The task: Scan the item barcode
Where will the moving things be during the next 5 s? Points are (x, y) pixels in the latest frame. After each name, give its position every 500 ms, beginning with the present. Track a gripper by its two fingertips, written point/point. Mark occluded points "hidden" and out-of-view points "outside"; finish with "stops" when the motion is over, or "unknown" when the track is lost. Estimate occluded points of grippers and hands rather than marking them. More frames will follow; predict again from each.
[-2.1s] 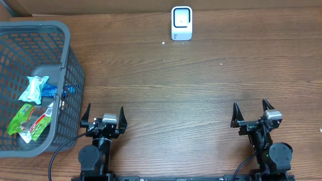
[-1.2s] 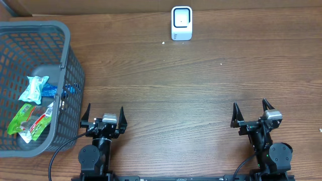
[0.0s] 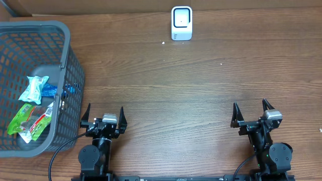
blue snack packet: (56, 90) (56, 90) (56, 90) (56, 90) (56, 90) (56, 90) (56, 90) (56, 90) (57, 90) (57, 88) (55, 68)
robot's left gripper: (92, 105)/(120, 108) (92, 104)/(120, 108) (105, 102)/(131, 110) (94, 90)/(126, 100) (88, 61)/(120, 66) (94, 54)/(120, 53) (28, 78)/(47, 55) (37, 90)/(48, 71) (57, 98)/(64, 88) (62, 93)/(62, 93) (34, 68)/(35, 68)
robot's right gripper: (234, 103)/(261, 100) (237, 102)/(265, 100) (234, 102)/(261, 97) (237, 106)/(266, 94) (231, 95)/(260, 81) (218, 78)/(241, 71) (213, 78)/(234, 72) (213, 79)/(234, 74) stops

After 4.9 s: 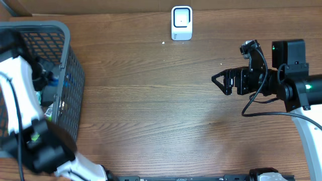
blue snack packet: (54, 80) (64, 43) (144, 88) (153, 103) stops
green snack bag: (31, 121) hidden (31, 121) (31, 121) (31, 121) (31, 121) (31, 121) (32, 120) (33, 119) (37, 113) (48, 104)
small teal packet: (34, 89) hidden (34, 89) (34, 89) (34, 89) (34, 89) (34, 89) (34, 88) (35, 87) (37, 85) (41, 81)
robot's left gripper: (47, 78)/(47, 78) (66, 42)/(66, 42) (144, 70)/(144, 70) (164, 88)/(164, 88) (125, 58)/(153, 54) (10, 106)/(31, 75) (15, 122)/(27, 94) (36, 126)/(48, 107) (43, 118)/(43, 117) (42, 109)/(42, 109) (31, 91)/(31, 91)

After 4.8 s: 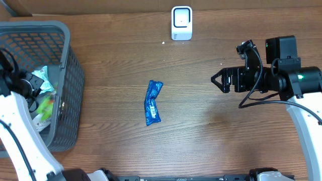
green snack bag: (43, 104) (54, 103) (59, 102) (59, 102) (58, 101) (50, 89) (43, 60) (116, 65) (174, 77) (184, 84) (194, 92)
robot's left gripper: (33, 92)/(33, 92) (28, 102)/(42, 82) (55, 107)/(68, 93) (56, 111)/(72, 96) (66, 104)/(67, 104) (56, 92)/(56, 92) (30, 60)/(30, 60) (130, 54)/(130, 54) (191, 81)/(191, 81) (174, 81)/(197, 75) (98, 39)/(131, 28)
robot's right gripper: (212, 80)/(233, 77) (212, 80)/(233, 77) (212, 81)/(233, 77) (212, 80)/(233, 77) (212, 80)/(233, 77) (212, 80)/(233, 76) (212, 79)/(233, 75) (216, 77)/(237, 76) (251, 65)/(269, 77) (249, 67)/(268, 79) (249, 68)/(268, 79)

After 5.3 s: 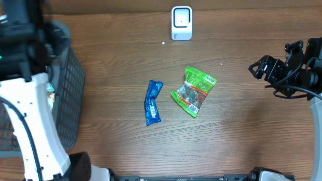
small teal packet: (41, 81) (41, 81) (41, 81) (41, 81) (41, 81) (42, 82) (49, 84) (82, 83) (114, 82) (135, 90) (136, 96)
robot's left gripper: (29, 65)/(55, 41) (15, 73)/(35, 56) (26, 86)/(43, 74) (36, 92)/(53, 82) (38, 86)/(50, 79) (45, 85)/(46, 84) (44, 82)/(44, 82) (37, 28)/(37, 28) (124, 55)/(124, 55) (136, 95)/(137, 94) (126, 72)/(145, 69)

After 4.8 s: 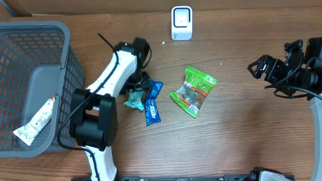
white tube with gold cap: (38, 120) (38, 120) (38, 120) (38, 120) hidden hidden hidden (71, 88) (71, 89) (70, 81) (77, 36)
grey plastic basket: (37, 88) (37, 88) (37, 88) (37, 88) (37, 88) (37, 88) (39, 87) (44, 87) (47, 87) stops
robot's left gripper: (127, 94)/(145, 92) (101, 52)/(122, 46) (10, 106)/(24, 79) (34, 119)/(38, 97) (49, 122)/(50, 102) (51, 111)/(51, 103) (54, 107)/(55, 105) (76, 106)/(88, 91) (80, 100)/(81, 98) (69, 88)/(69, 88) (65, 41)/(65, 41)

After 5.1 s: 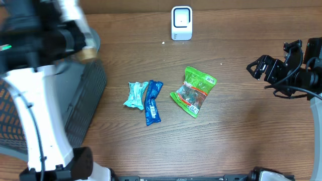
white tube with gold cap: (78, 27) (180, 56) (224, 80) (227, 86) (229, 90) stops
grey plastic basket: (48, 88) (48, 88) (48, 88) (48, 88) (48, 88) (48, 88) (43, 87) (38, 86) stops
robot's left gripper: (91, 39)/(91, 39) (181, 70)/(181, 70) (220, 89)/(220, 89) (219, 92)/(230, 92) (187, 75)/(198, 75) (135, 62)/(143, 62) (106, 66)/(114, 66) (91, 65)/(100, 64) (101, 50)/(115, 50) (89, 42)/(117, 41) (90, 43)/(117, 42)
robot's right gripper: (247, 68)/(268, 79) (248, 68)/(270, 80) (249, 68)/(271, 80) (249, 69)/(271, 80) (249, 69)/(271, 81) (249, 69)/(271, 81) (249, 69)/(271, 81) (249, 69)/(271, 81) (249, 69)/(269, 80) (245, 76)/(260, 87) (227, 84)/(227, 84)

